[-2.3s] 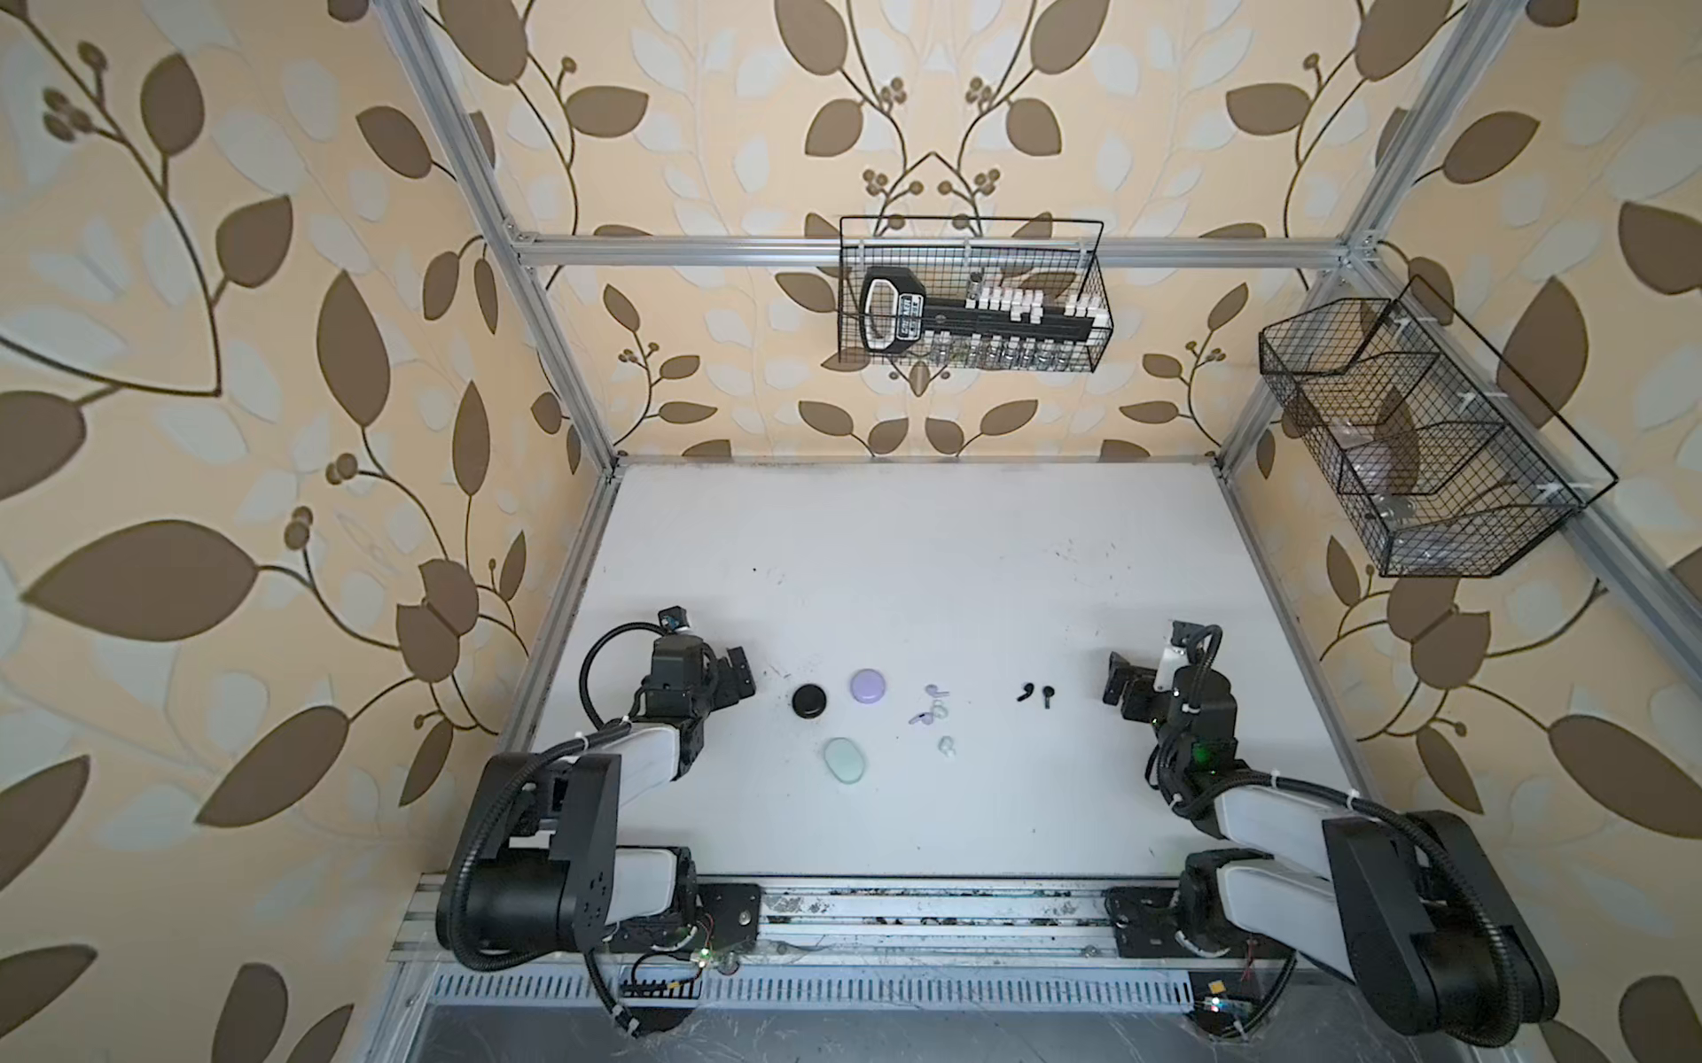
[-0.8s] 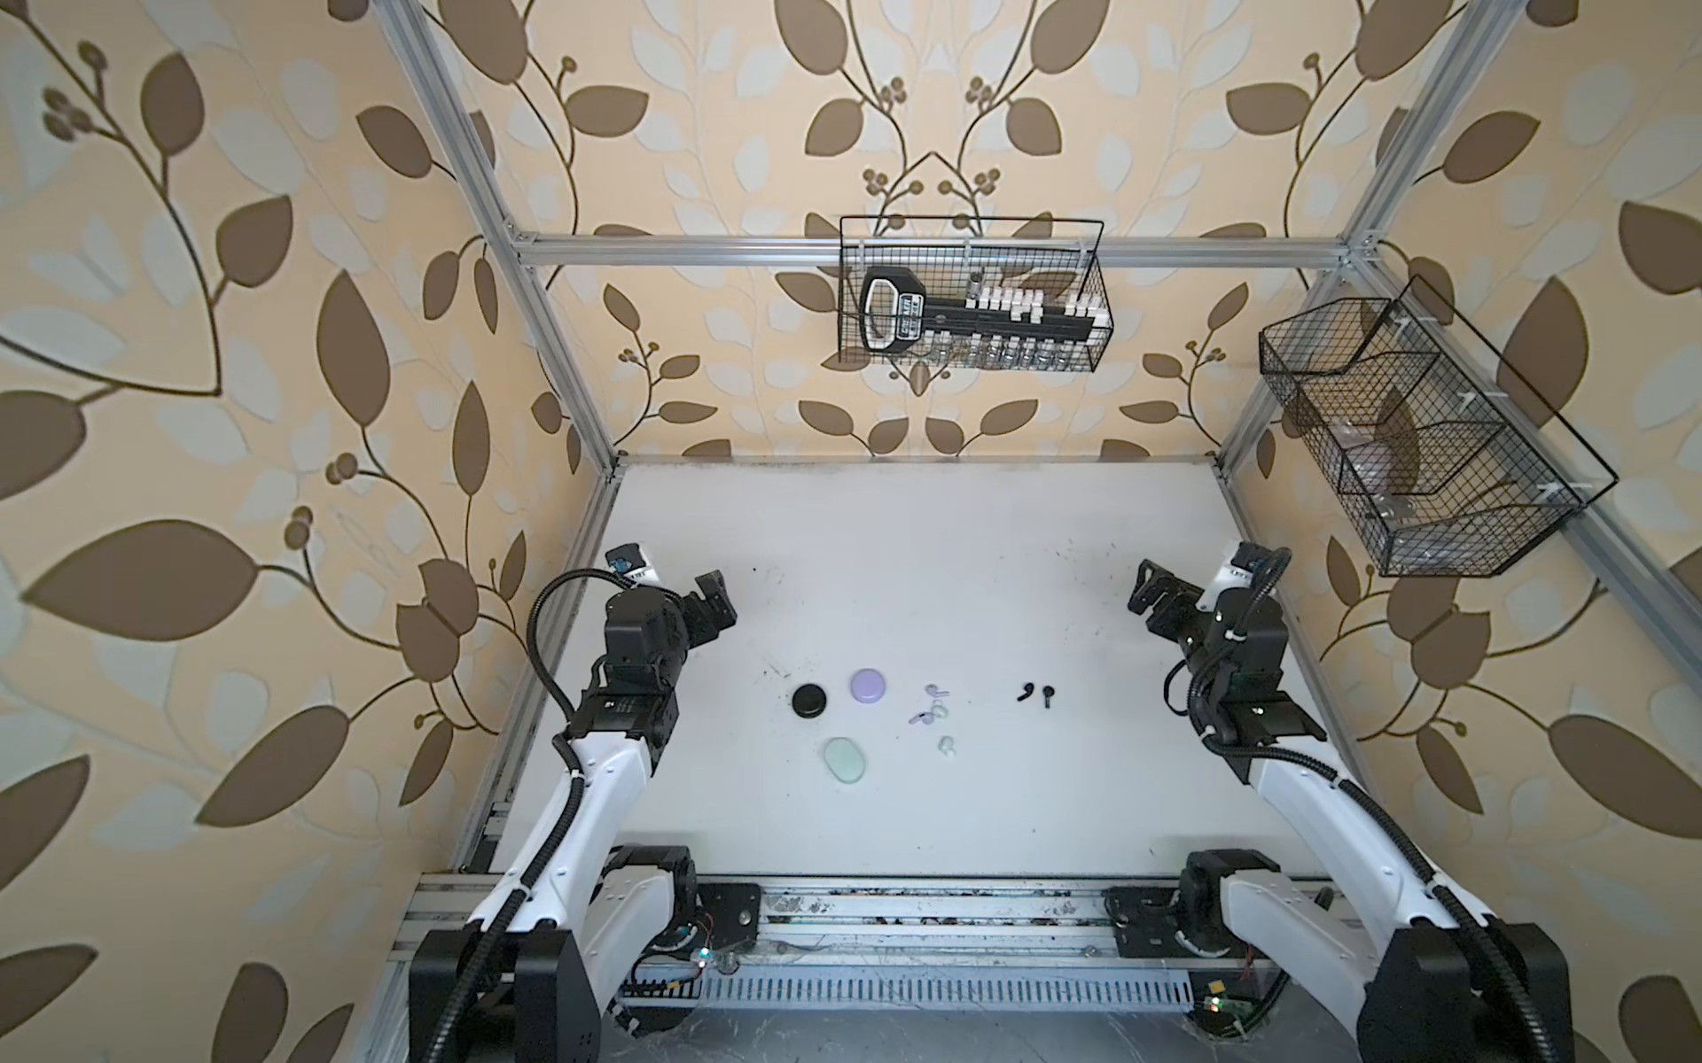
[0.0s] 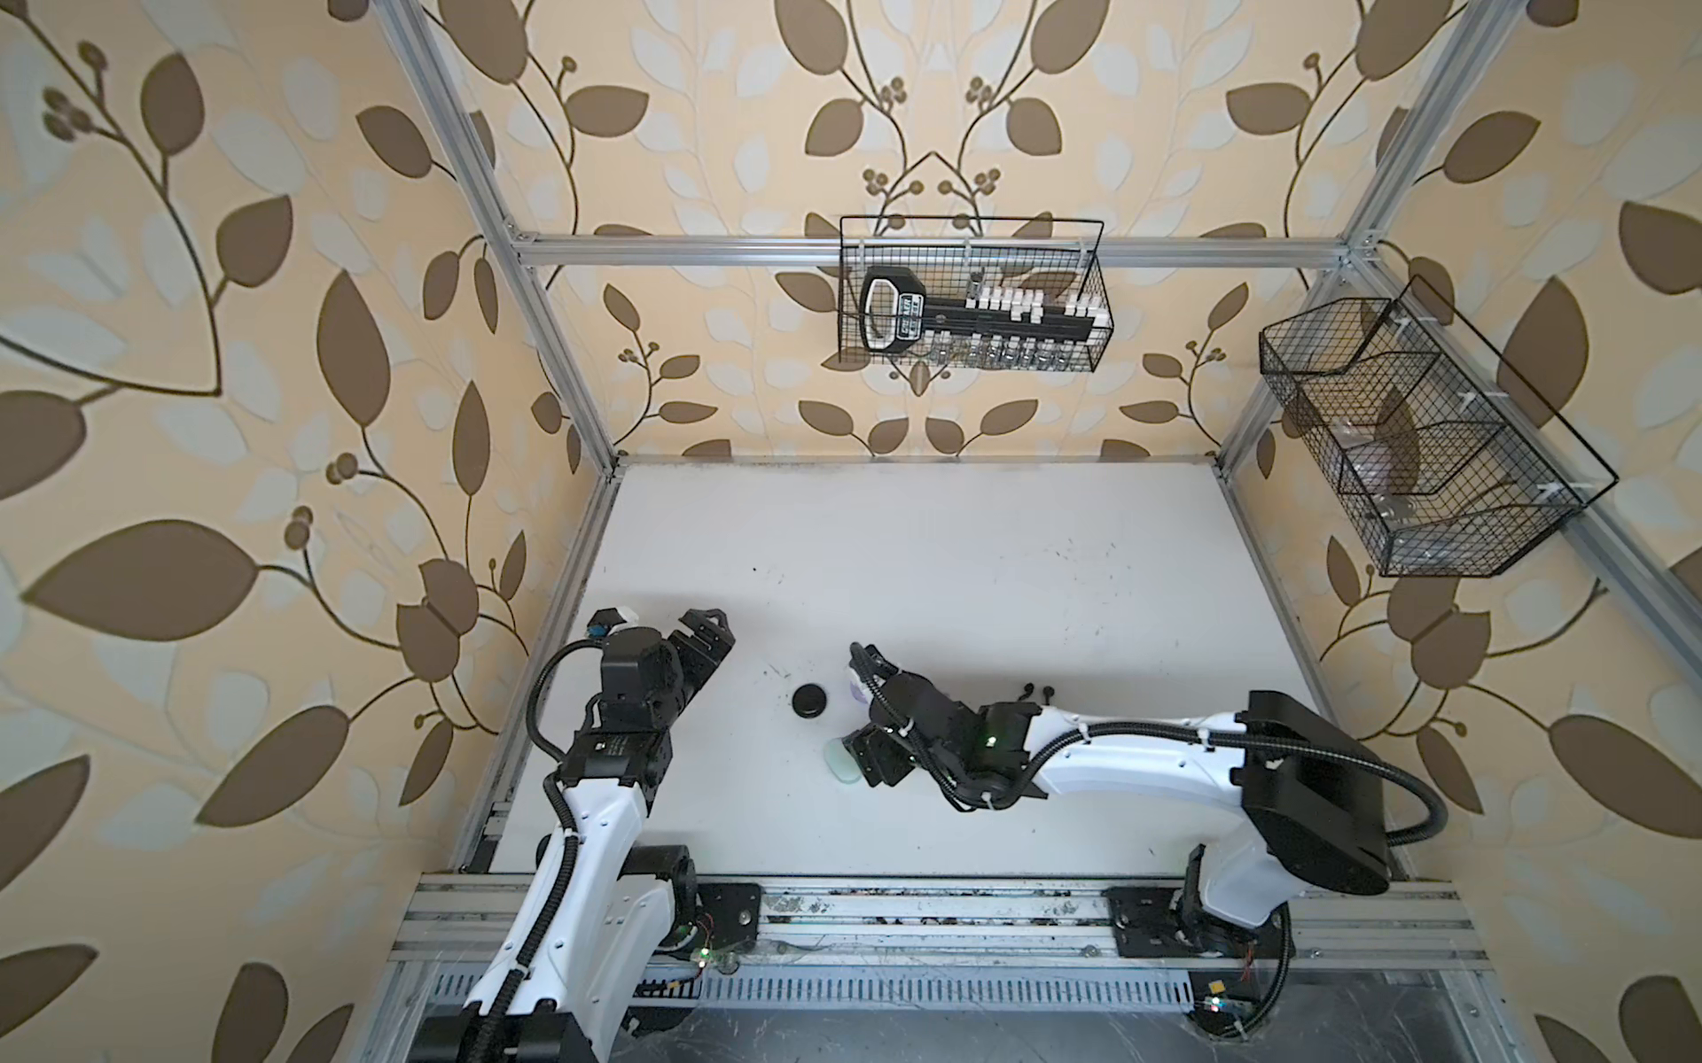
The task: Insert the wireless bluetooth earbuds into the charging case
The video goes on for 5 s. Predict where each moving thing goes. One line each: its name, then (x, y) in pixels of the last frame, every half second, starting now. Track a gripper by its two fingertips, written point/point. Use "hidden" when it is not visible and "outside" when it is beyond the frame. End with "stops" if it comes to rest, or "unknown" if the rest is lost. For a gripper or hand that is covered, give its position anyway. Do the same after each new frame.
right gripper: (864, 781)/(846, 739) (878, 787)/(857, 746) (882, 787)/(863, 745) (863, 799)/(841, 759) (843, 794)/(820, 754) (837, 787)/(813, 747) (841, 781)/(815, 743) stops

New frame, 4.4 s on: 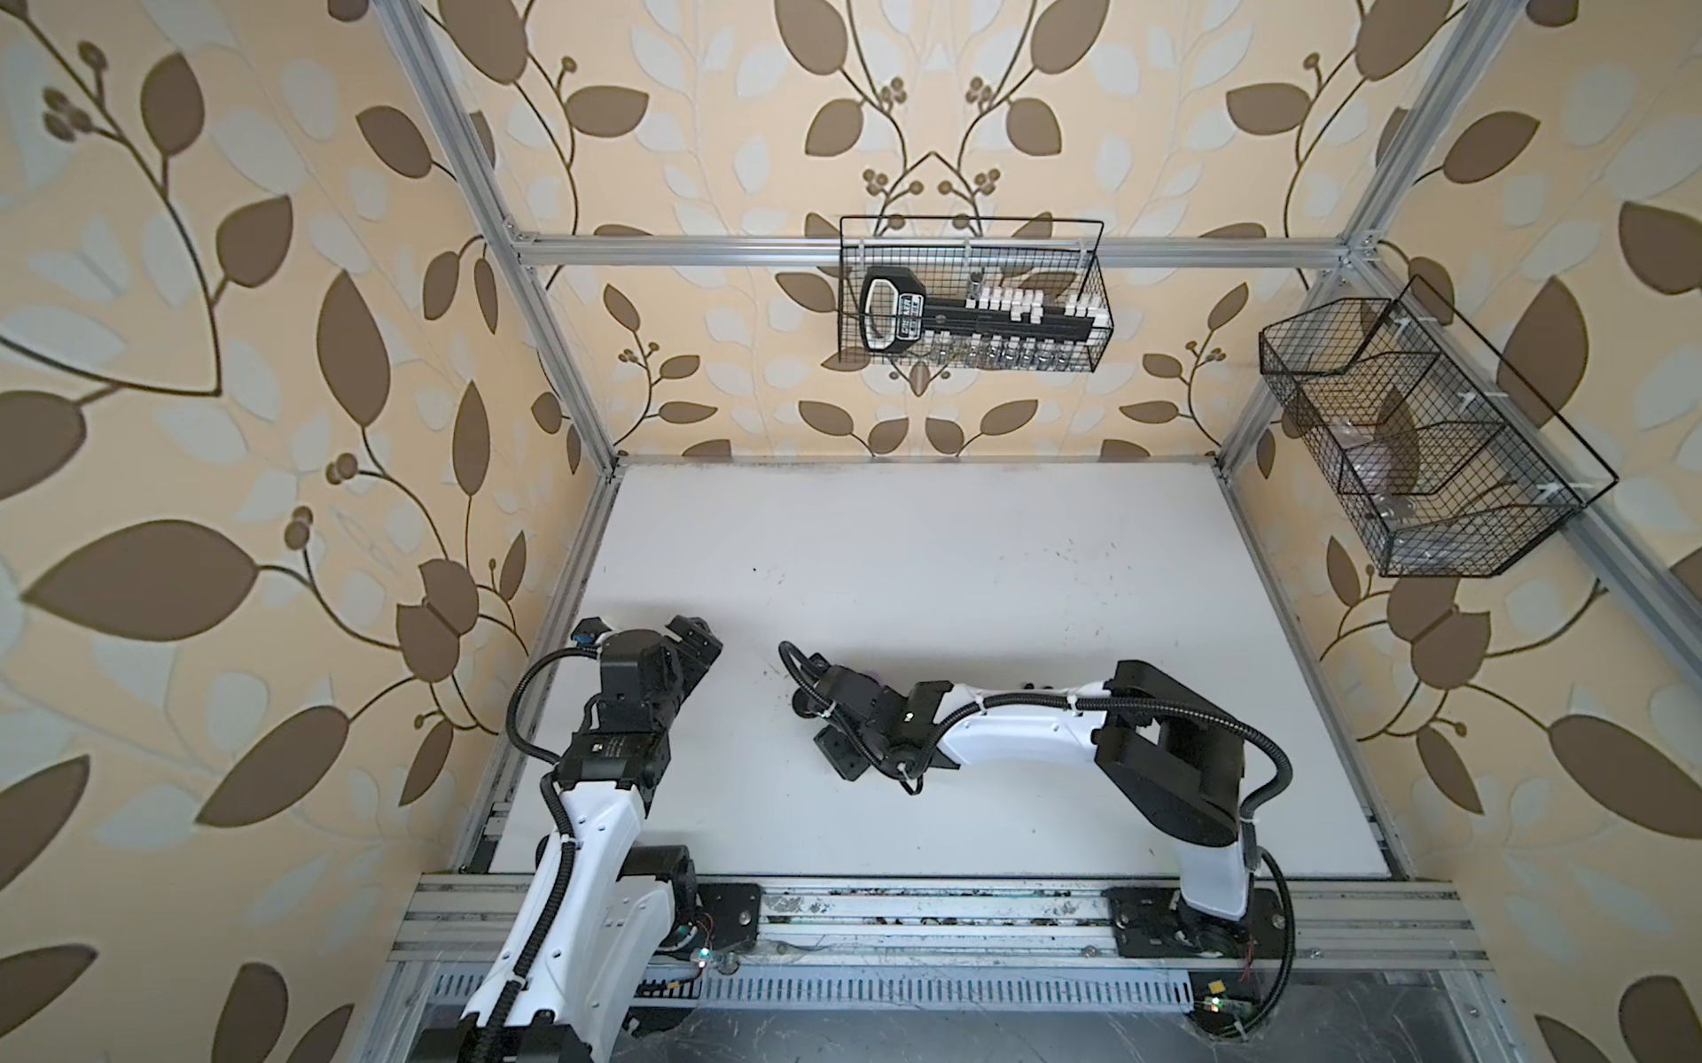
mint green charging case: hidden hidden (870, 728) (915, 645) (951, 629) (947, 713) (928, 738) (906, 751) (899, 755) stops
left gripper: (718, 654)/(686, 630) (718, 654)/(686, 630) (722, 637)/(695, 611) (786, 608)/(750, 585) (853, 657)/(824, 620) (885, 765)/(879, 706) (890, 777)/(888, 723) (895, 780)/(894, 729) stops
right gripper: (846, 776)/(819, 741) (848, 774)/(821, 737) (872, 758)/(847, 728) (913, 668)/(916, 636) (944, 651)/(963, 613) (946, 737)/(954, 693) (928, 762)/(932, 717) (906, 772)/(909, 727) (899, 776)/(902, 731) stops

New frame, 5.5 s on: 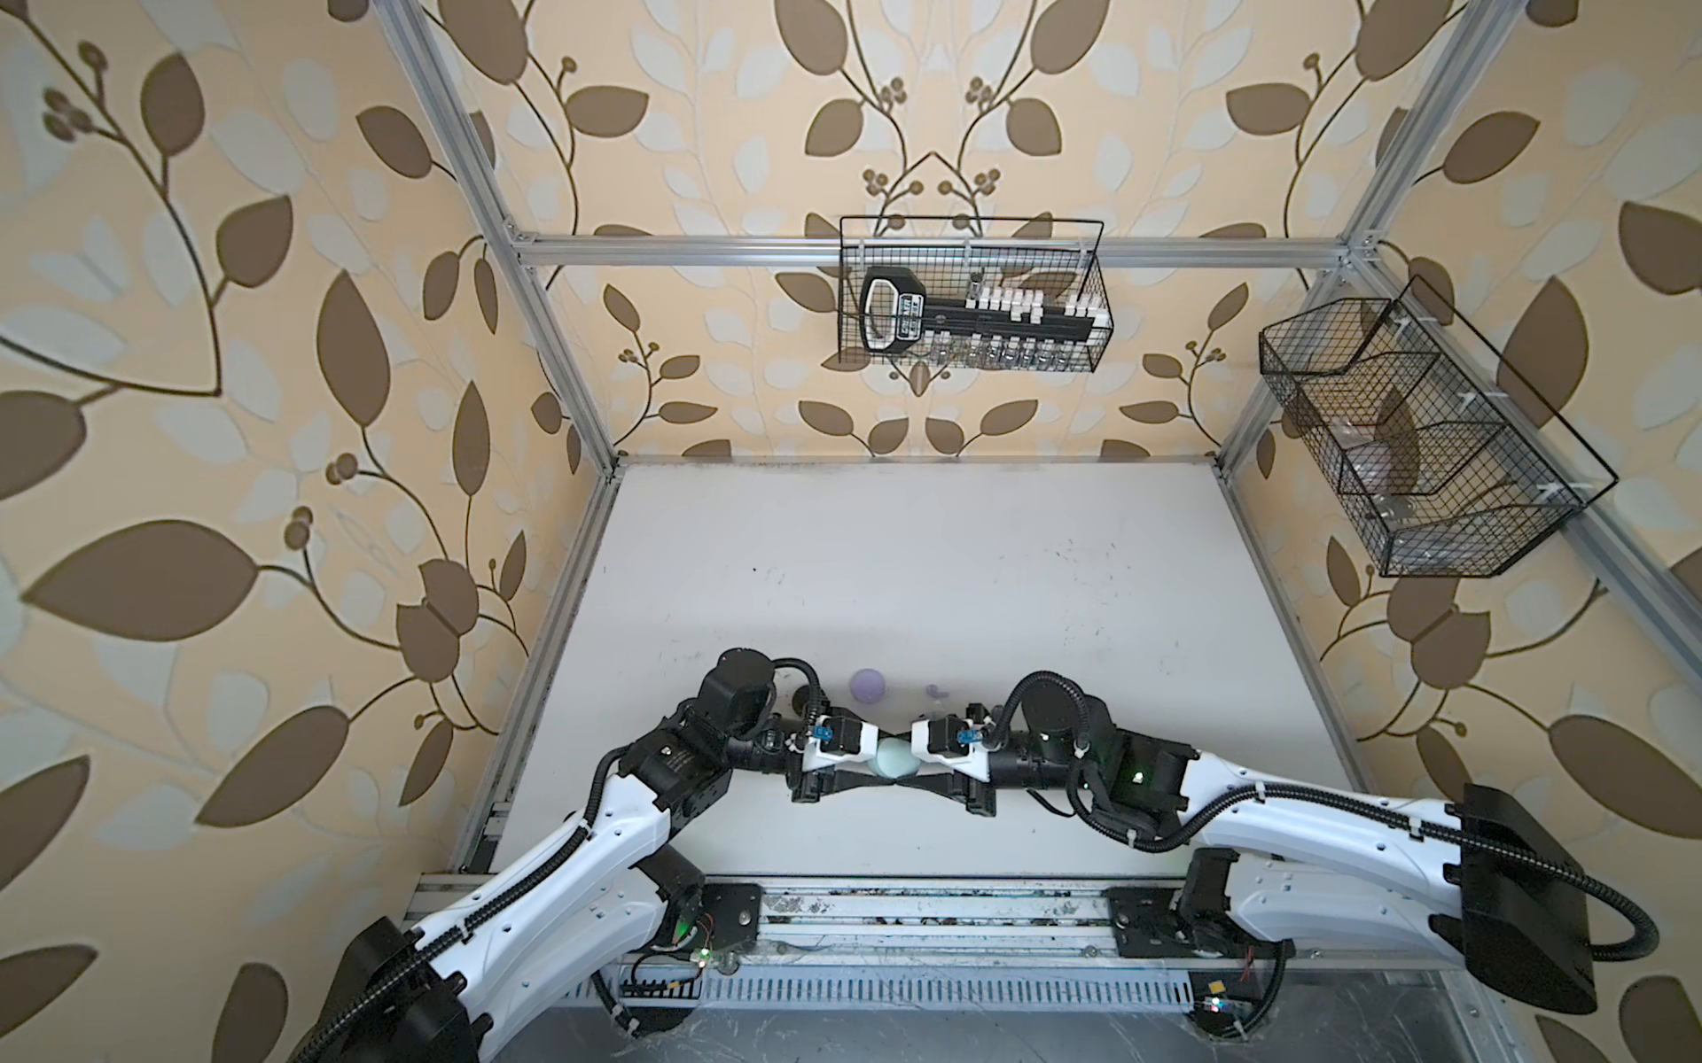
mint green charging case: (894, 757) (896, 753) (900, 746) (895, 742) (902, 723) (912, 700) (916, 685) (918, 690) stops
left gripper: (899, 781)/(899, 733) (897, 775)/(897, 731) (898, 767)/(898, 727) (899, 765)/(899, 725) (908, 748)/(903, 707) (919, 725)/(909, 684) (924, 711)/(911, 670) (926, 717)/(913, 676) (931, 728)/(918, 686) stops
right gripper: (894, 779)/(896, 733) (896, 774)/(898, 729) (898, 767)/(905, 722) (907, 742)/(917, 701) (925, 695)/(949, 652) (945, 644)/(986, 597) (954, 645)/(996, 594) (941, 703)/(966, 650) (929, 714)/(948, 662) (931, 693)/(947, 654) (933, 676)/(949, 643)

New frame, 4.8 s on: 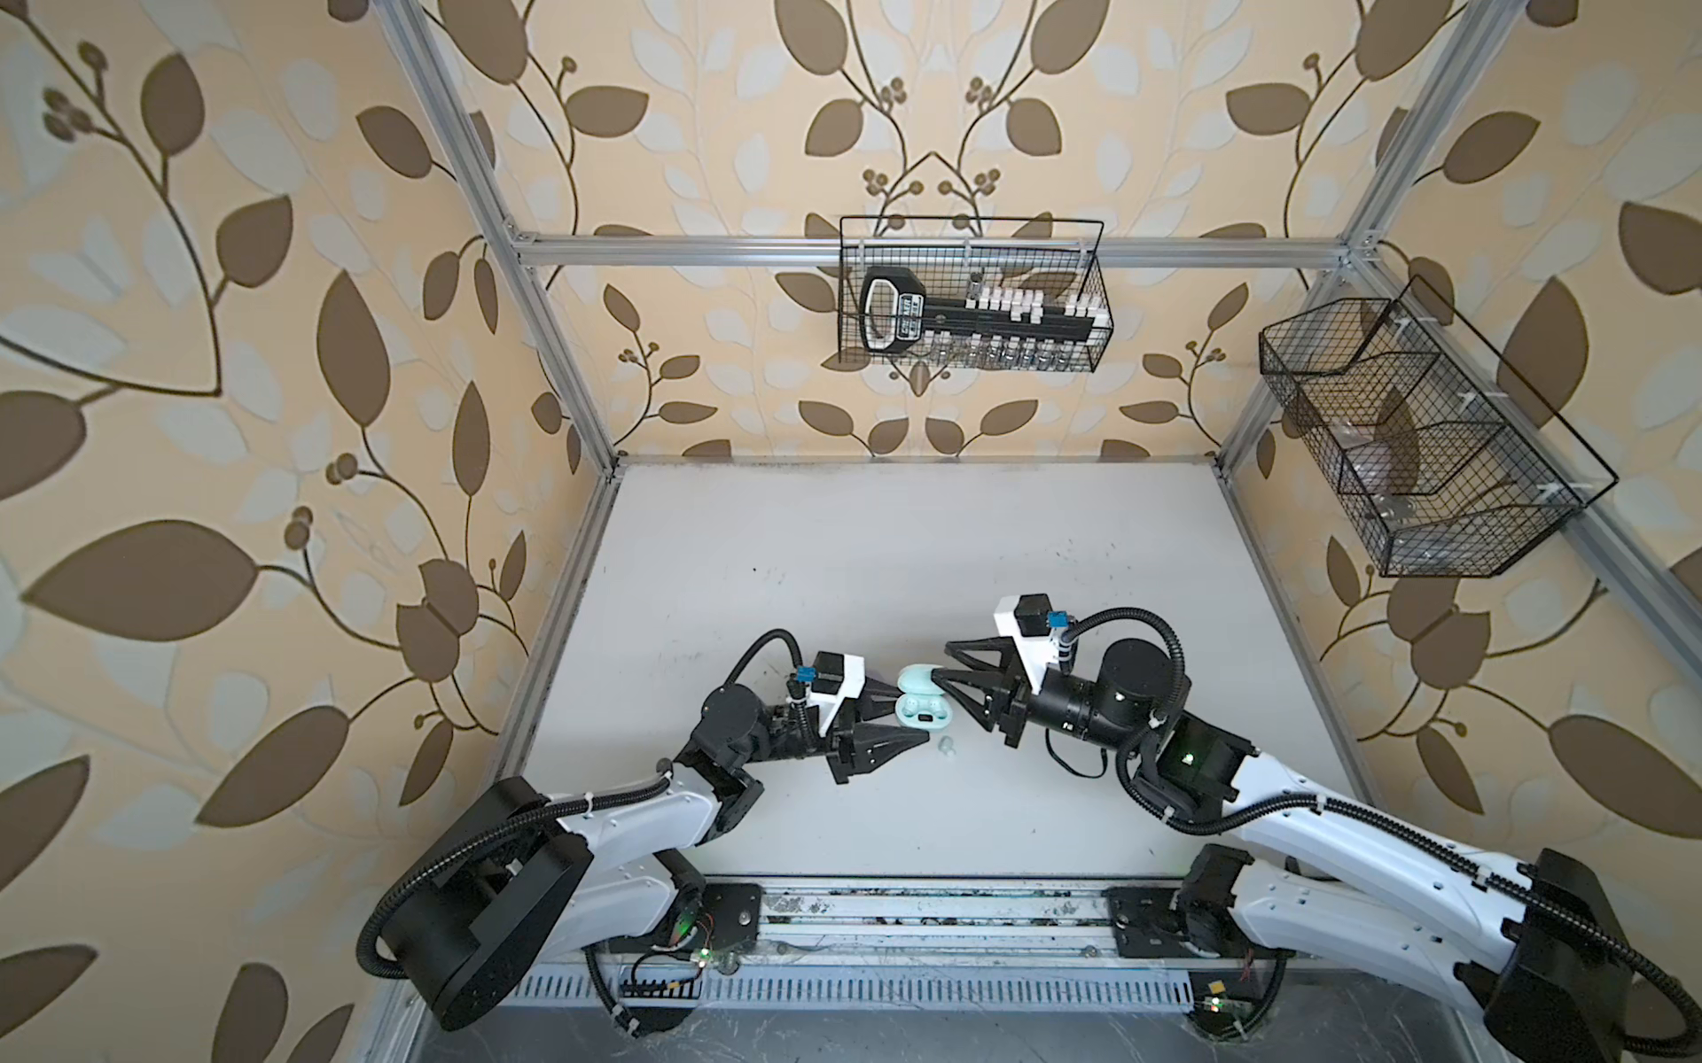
mint green charging case: (923, 699) (924, 697) (925, 696) (926, 690) (908, 680) (868, 658) (855, 653) stops
left gripper: (931, 736)/(920, 696) (934, 732)/(922, 692) (936, 728)/(923, 688) (935, 722)/(921, 682) (921, 712)/(903, 674) (887, 686)/(860, 658) (874, 679)/(847, 655) stops
right gripper: (931, 675)/(944, 646) (937, 676)/(957, 638) (941, 678)/(968, 632) (994, 639)/(1031, 619) (966, 707)/(999, 690) (946, 744)/(965, 728) (944, 761)/(935, 729) stops

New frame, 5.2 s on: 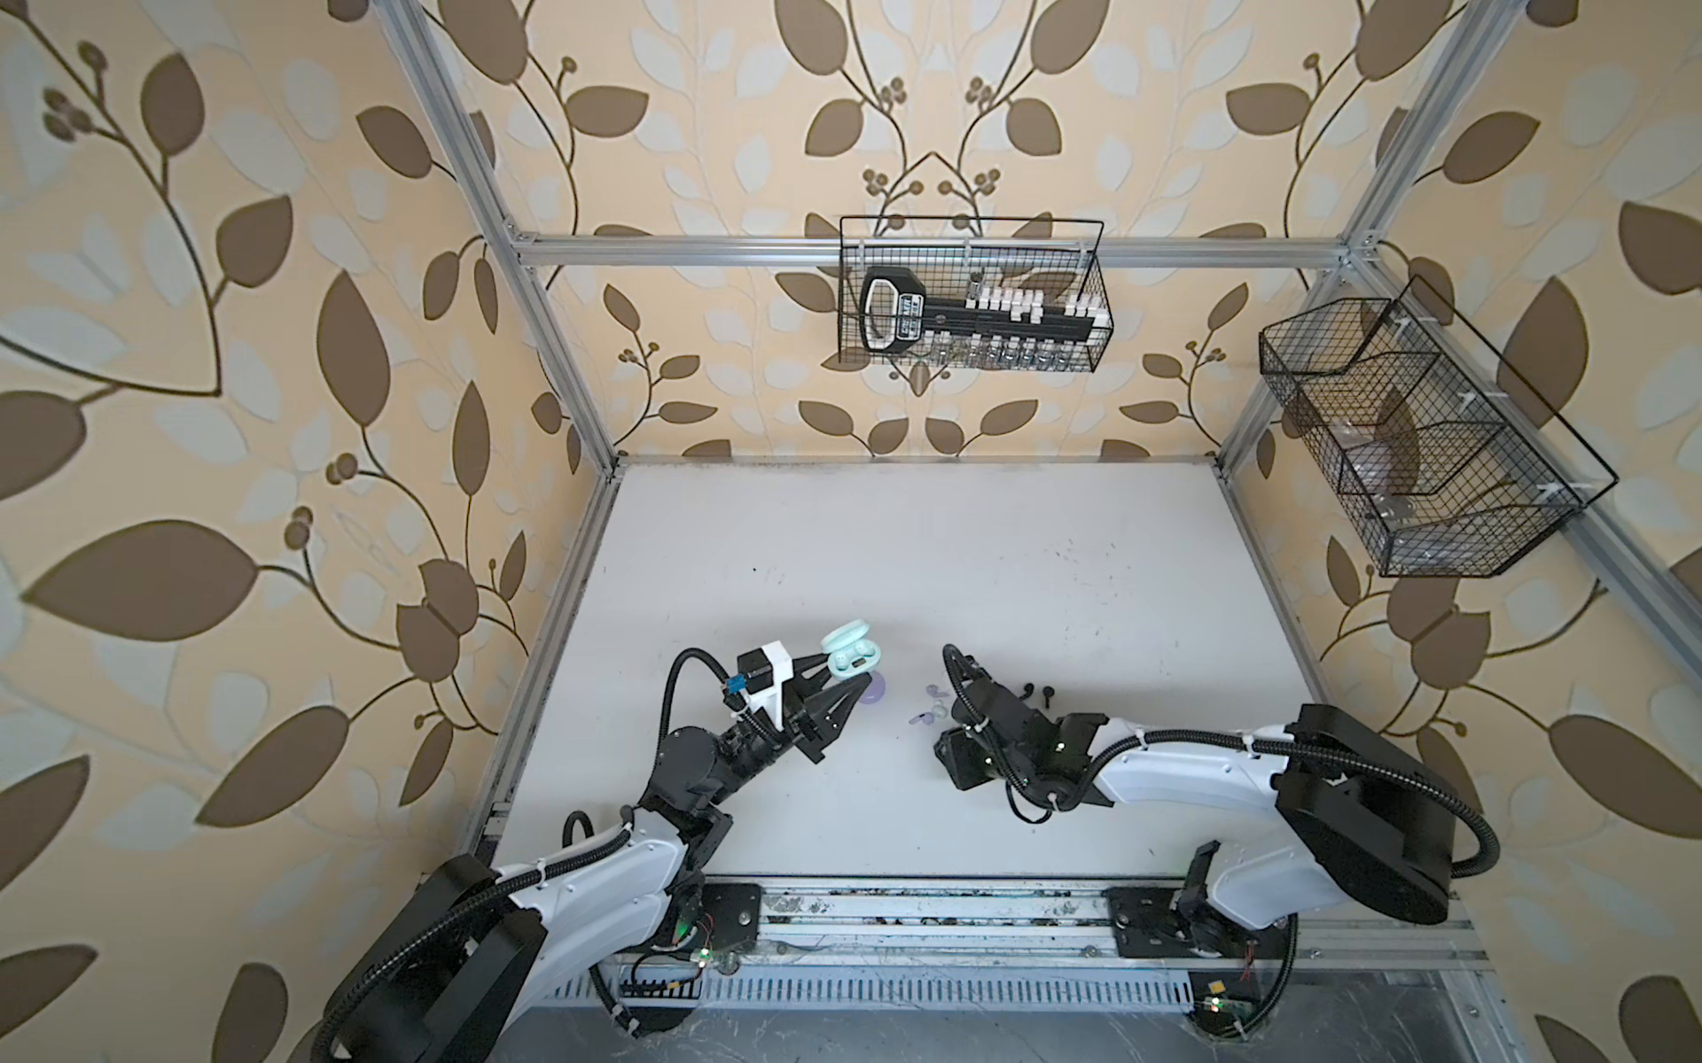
mint green charging case: (851, 651) (851, 651) (851, 651) (851, 651) (855, 657) (860, 662) (843, 654) (809, 639) (779, 630) (784, 633) (807, 636)
mint green earbud: hidden hidden hidden hidden hidden (886, 792) (852, 801) (819, 811) (819, 811) (822, 807) (834, 788)
left gripper: (872, 675)/(843, 654) (872, 675)/(843, 654) (872, 675)/(843, 654) (872, 675)/(843, 654) (876, 682)/(847, 658) (879, 688)/(852, 663) (864, 675)/(835, 655) (835, 653)/(801, 643) (808, 641)/(771, 638) (813, 644)/(776, 641) (834, 651)/(799, 642)
right gripper: (947, 760)/(936, 739) (949, 760)/(939, 739) (949, 757)/(939, 739) (947, 757)/(939, 744) (947, 736)/(941, 720) (947, 715)/(943, 695) (931, 729)/(937, 713) (885, 776)/(902, 763) (824, 824)/(838, 805) (824, 822)/(820, 802) (835, 799)/(836, 784)

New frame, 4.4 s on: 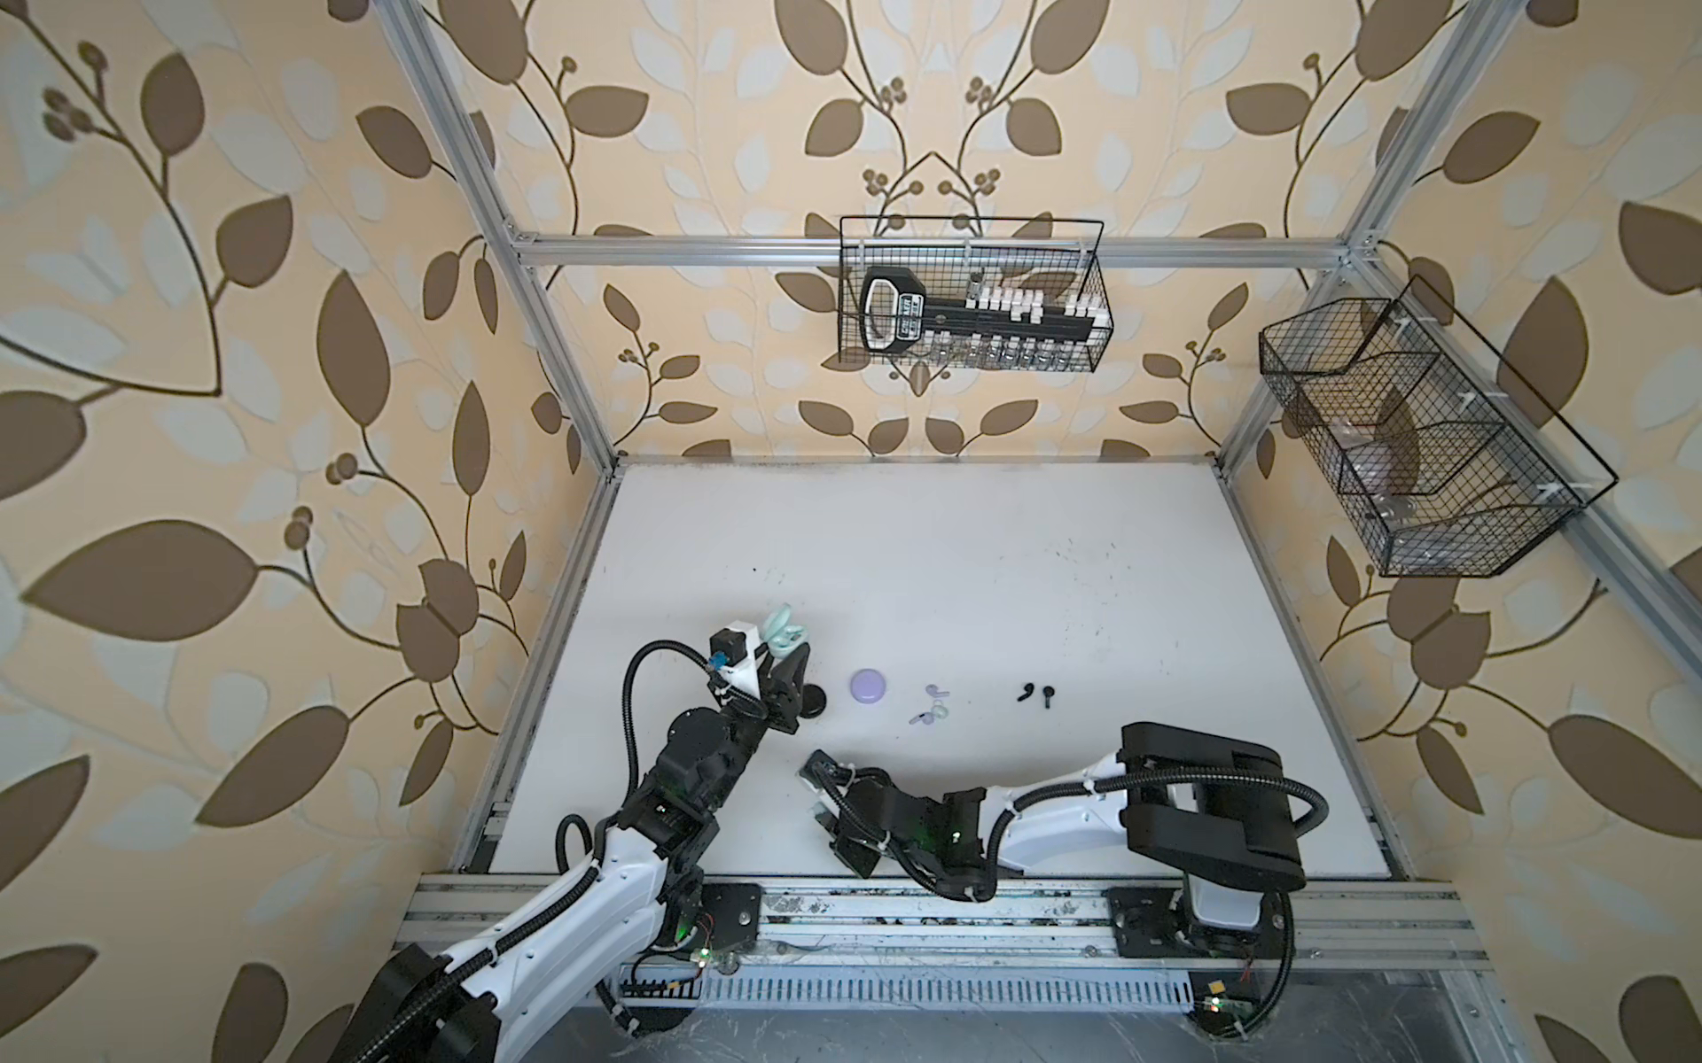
mint green charging case: (779, 632) (802, 636) (826, 639) (868, 657) (918, 695) (933, 714) (944, 739) stops
mint green earbud: (819, 811) (831, 792) (843, 773) (904, 705) (946, 689) (942, 745) stops
left gripper: (808, 643)/(771, 640) (830, 650)/(794, 642) (851, 656)/(818, 643) (886, 680)/(860, 657) (923, 727)/(910, 686) (934, 747)/(925, 703) (939, 773)/(936, 725) stops
right gripper: (822, 826)/(816, 805) (833, 803)/(833, 788) (844, 780)/(850, 770) (904, 712)/(912, 703) (944, 695)/(952, 680) (942, 753)/(950, 735) stops

